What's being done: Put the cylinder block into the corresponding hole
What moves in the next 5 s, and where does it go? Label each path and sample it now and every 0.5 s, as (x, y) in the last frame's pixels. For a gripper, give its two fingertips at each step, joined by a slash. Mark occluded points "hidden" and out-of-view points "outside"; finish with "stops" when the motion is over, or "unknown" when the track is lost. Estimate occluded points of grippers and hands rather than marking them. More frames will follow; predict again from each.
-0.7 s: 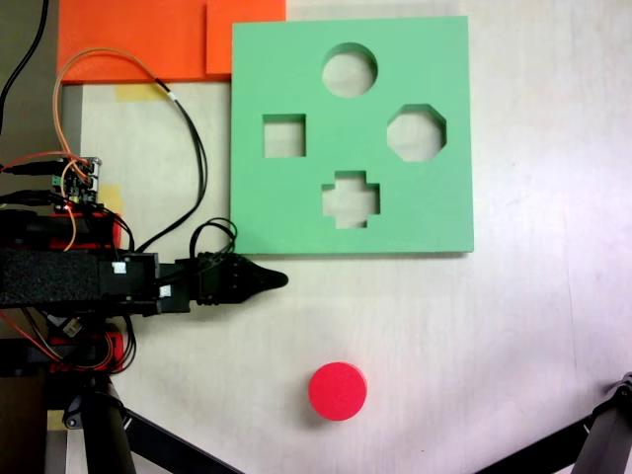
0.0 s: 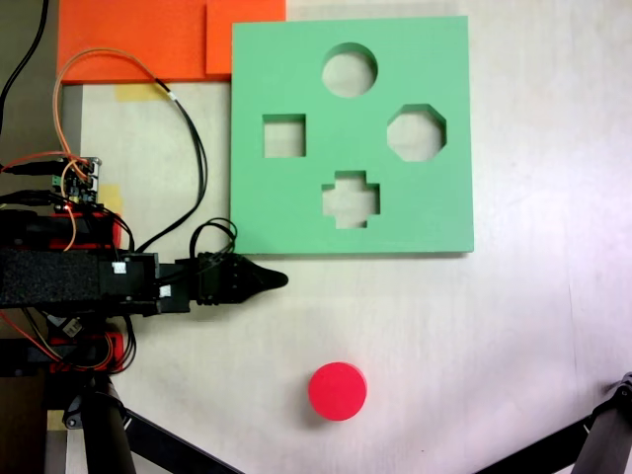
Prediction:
red cylinder block: (338, 391) (338, 391) (338, 391) (338, 391) (339, 391) (343, 393) (360, 395) (371, 343) (358, 196) (346, 48) (351, 47)
black robot gripper: (286, 280)/(286, 280) (291, 286)/(276, 315) (295, 292)/(265, 349) (299, 297)/(254, 383) (346, 341)/(285, 419) (383, 376)/(322, 444) (388, 372)/(354, 432) (395, 316)/(373, 383) (366, 170)/(375, 226) (337, 25)/(377, 70) (341, 24)/(382, 72)

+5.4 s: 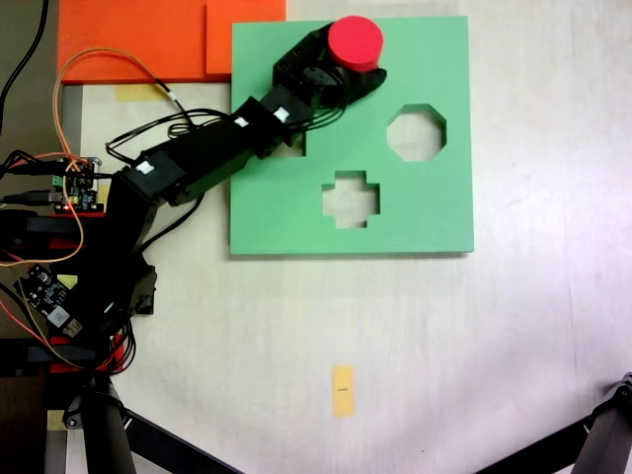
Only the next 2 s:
red cylinder block: (355, 45) (350, 62) stops
black robot gripper: (344, 24)/(385, 73) (329, 35)/(375, 97) (321, 52)/(352, 151) (331, 272)/(331, 272) (294, 277)/(294, 277)

